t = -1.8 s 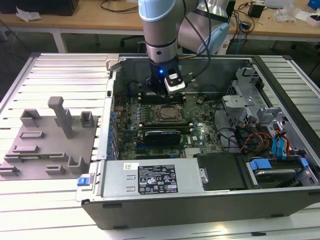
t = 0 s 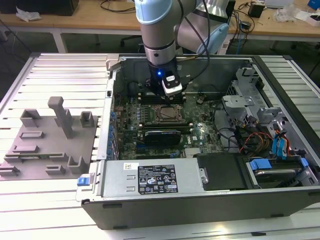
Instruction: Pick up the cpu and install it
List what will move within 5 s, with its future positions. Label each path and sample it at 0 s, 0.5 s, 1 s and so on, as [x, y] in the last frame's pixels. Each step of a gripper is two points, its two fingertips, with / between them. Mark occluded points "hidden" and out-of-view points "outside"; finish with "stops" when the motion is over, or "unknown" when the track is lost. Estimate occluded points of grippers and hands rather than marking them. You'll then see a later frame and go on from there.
gripper: [169, 104]/[169, 104] [169, 104]/[169, 104] [171, 104]/[170, 104] [172, 104]/[172, 104] [172, 104]/[172, 104] [172, 104]/[172, 103] [172, 102]/[172, 102] [173, 98]/[173, 98] [170, 100]/[169, 100] stops

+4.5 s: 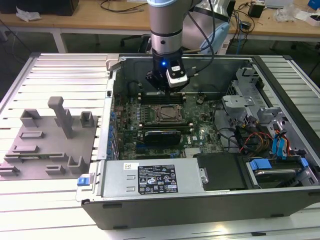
gripper: [168, 100]/[168, 100] [168, 100]/[168, 100] [167, 100]/[167, 100] [167, 103]/[167, 103] [168, 106]/[168, 106] [168, 109]/[168, 109] [168, 110]/[168, 110] [168, 109]/[168, 109] [169, 106]/[168, 106] stops

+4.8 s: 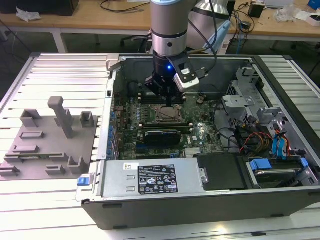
gripper: [169, 105]/[169, 105] [169, 105]/[169, 105] [169, 106]/[169, 106] [169, 108]/[169, 108] [169, 111]/[169, 111] [170, 114]/[170, 114] stops

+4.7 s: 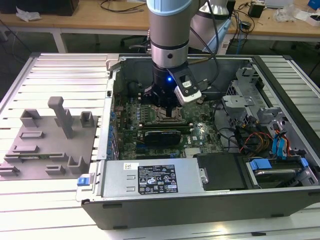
gripper: [169, 115]/[169, 115] [168, 116]/[168, 116] [168, 116]/[168, 116] [167, 117]/[167, 117] [166, 118]/[166, 118] [163, 119]/[163, 119] [161, 121]/[161, 121] [161, 121]/[161, 121] [160, 122]/[160, 122] [159, 122]/[159, 122] [157, 123]/[157, 123]

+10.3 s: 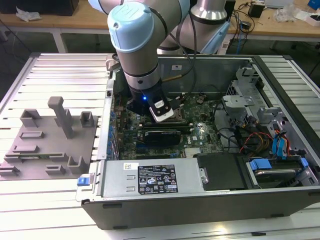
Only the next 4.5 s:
gripper: [154, 120]/[154, 120] [154, 119]/[154, 119] [155, 112]/[155, 112] [164, 108]/[164, 108] [164, 113]/[164, 113] [166, 115]/[165, 115] [160, 119]/[160, 119] [159, 121]/[158, 121] stops

